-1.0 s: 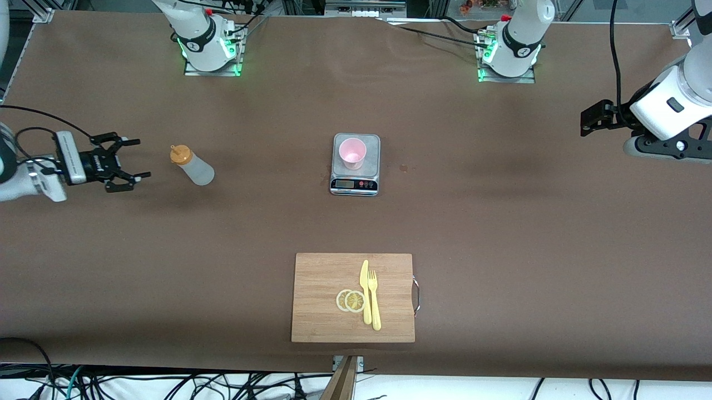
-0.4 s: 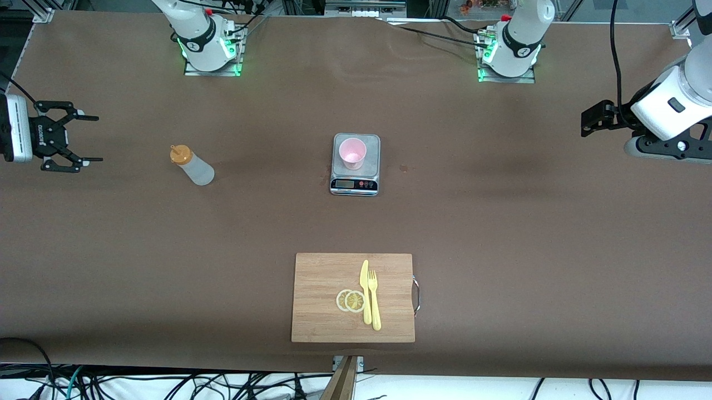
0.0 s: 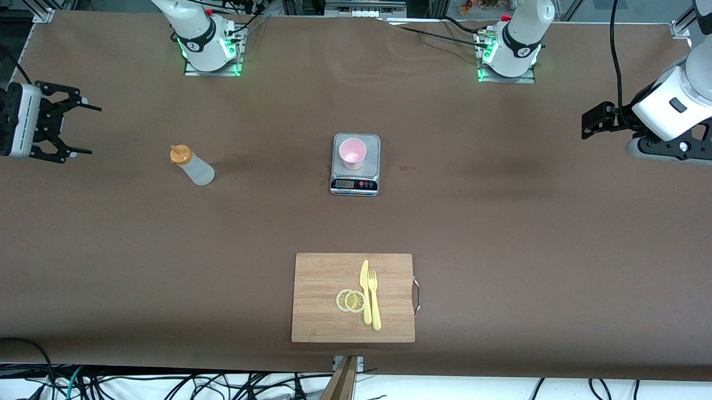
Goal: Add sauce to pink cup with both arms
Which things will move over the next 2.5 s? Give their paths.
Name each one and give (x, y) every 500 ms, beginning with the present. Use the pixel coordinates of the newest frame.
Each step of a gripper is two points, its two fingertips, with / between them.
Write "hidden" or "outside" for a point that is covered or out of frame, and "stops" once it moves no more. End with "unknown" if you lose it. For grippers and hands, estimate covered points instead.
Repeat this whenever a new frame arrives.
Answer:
robot's right gripper: (90, 150)/(99, 111) (73, 138)/(103, 107) (57, 127)/(99, 111) (52, 120)/(98, 111) (50, 111)/(99, 105) (50, 112)/(99, 106)

